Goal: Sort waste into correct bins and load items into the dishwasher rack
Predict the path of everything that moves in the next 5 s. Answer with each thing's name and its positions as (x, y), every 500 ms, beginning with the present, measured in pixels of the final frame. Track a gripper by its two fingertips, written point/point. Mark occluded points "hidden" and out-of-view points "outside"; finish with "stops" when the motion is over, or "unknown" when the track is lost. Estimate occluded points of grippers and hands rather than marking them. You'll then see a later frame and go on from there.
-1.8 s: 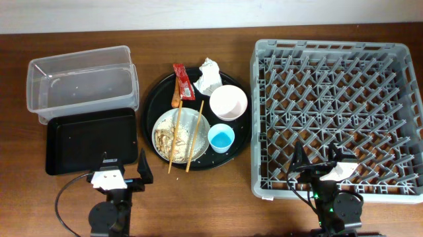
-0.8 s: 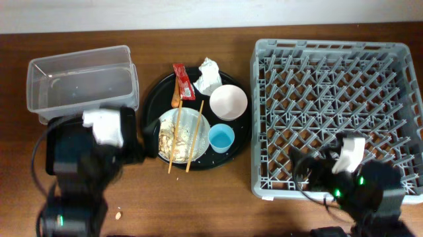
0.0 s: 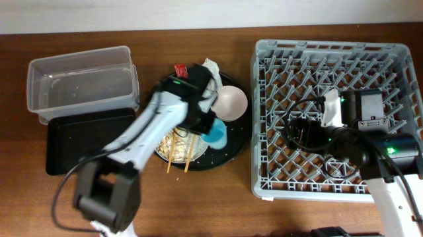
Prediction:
blue cup: (214, 134) (205, 102) (212, 104) (218, 108) (304, 129) (353, 151) hidden (350, 157) hidden (355, 157) hidden
pale pink bowl: (228, 103) (228, 103) (228, 103) (228, 103) (228, 103) (228, 103) (229, 103) (233, 102) (229, 101) (227, 102) (255, 93)
robot's left gripper: (205, 133)/(205, 133) (200, 100)/(200, 100) (203, 106)/(203, 106) (212, 109)/(212, 109) (200, 115)/(213, 115) (193, 113)/(211, 116) (101, 118)/(134, 107) (58, 136)/(98, 116) stops
robot's right gripper: (282, 136)/(314, 141) (225, 123)/(236, 102) (222, 132)/(231, 110) (224, 135)/(228, 108) (275, 123)/(287, 116) (343, 148)/(368, 167) (239, 99)/(260, 98) (233, 108)/(247, 109) (230, 108)/(246, 108) (233, 110)/(248, 112) (247, 102)/(247, 102)

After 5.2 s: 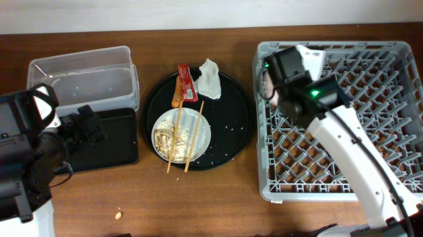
pale pink bowl: (274, 87) (358, 82) (339, 87) (320, 91) (309, 94) stops
wooden chopstick: (194, 136) (194, 136) (194, 136) (194, 136) (190, 135) (184, 134) (205, 127) (255, 109) (273, 105) stops
wooden chopstick: (174, 137) (174, 137) (174, 137) (174, 137) (174, 137) (174, 137) (174, 137) (174, 137) (174, 137) (174, 137) (197, 128)
robot's right gripper: (311, 89)/(311, 89) (366, 87)/(366, 88) (325, 81)/(329, 80) (214, 91)/(229, 89) (186, 140)/(193, 140) (185, 139)/(193, 139) (184, 136)/(186, 136) (260, 88)/(261, 88) (191, 115)/(207, 111) (171, 124)/(178, 123) (190, 116)/(190, 116)

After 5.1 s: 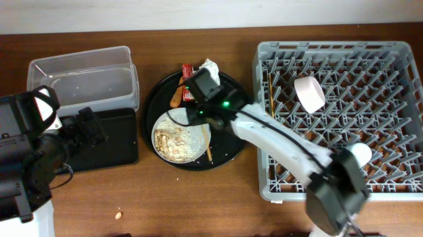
wooden chopstick: (203, 126) (273, 118) (272, 122) stops
crumpled white napkin: (209, 80) (209, 80) (209, 80) (209, 80) (209, 80) (209, 80) (209, 80) (209, 81) (210, 83) (191, 79) (114, 69)
red wrapper: (190, 83) (190, 83) (190, 83) (190, 83) (190, 83) (190, 83) (190, 83) (190, 83) (190, 83) (191, 84) (197, 90)
robot's left gripper: (59, 140)/(99, 120) (59, 140)/(99, 120) (59, 140)/(99, 120) (59, 140)/(99, 120) (59, 140)/(99, 120) (58, 127)/(97, 106) (194, 76)/(215, 82) (213, 90)/(213, 90) (201, 59)/(221, 66) (211, 86)/(211, 86) (99, 72)/(106, 70)
robot's right gripper: (195, 109)/(196, 109) (259, 100)/(278, 98) (270, 122)/(309, 110) (313, 137)/(356, 133) (298, 143)/(334, 141) (295, 146)/(330, 144) stops

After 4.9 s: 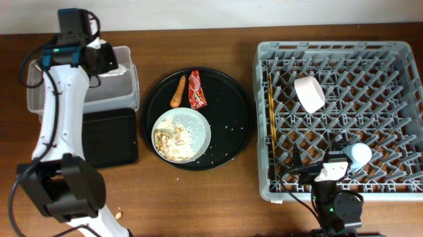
crumpled white napkin: (112, 67) (119, 79) (122, 84) (123, 83) (129, 79) (131, 78) stops
red wrapper: (196, 90) (197, 90) (160, 71) (111, 84) (113, 81) (114, 80) stops
carrot: (178, 92) hidden (178, 92) (178, 92) (177, 92) (134, 103) (114, 126) (120, 134) stops
grey plate: (181, 135) (181, 135) (181, 135) (181, 135) (182, 135) (182, 135) (182, 135) (182, 135) (181, 132) (170, 127) (138, 121)
rice and peanut shell scraps: (172, 140) (172, 140) (172, 140) (172, 140) (173, 140) (173, 140) (173, 140) (173, 140) (172, 136) (159, 134) (123, 139)
clear plastic bin: (83, 83) (83, 83) (83, 83) (83, 83) (89, 81) stops
robot's left gripper: (105, 63)/(105, 63) (178, 72)/(194, 75) (198, 97)/(198, 97) (113, 86)/(127, 83) (174, 92)/(186, 95) (146, 78)/(154, 79) (102, 142)/(115, 135) (198, 131)/(215, 139) (208, 144)/(210, 145) (206, 129)/(206, 129) (137, 103)/(137, 103)

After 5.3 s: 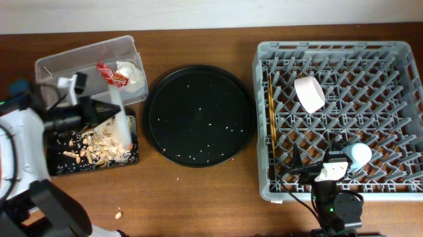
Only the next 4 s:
grey plate: (120, 117) (102, 110) (262, 51) (284, 76) (273, 80) (278, 84) stops
robot's left gripper: (121, 108)/(121, 108) (98, 110)/(98, 110) (243, 80)/(243, 80) (287, 71)/(287, 71) (239, 93)/(261, 90) (118, 111)/(160, 119) (112, 147)/(151, 153) (121, 148)/(157, 153) (121, 148)/(157, 153)

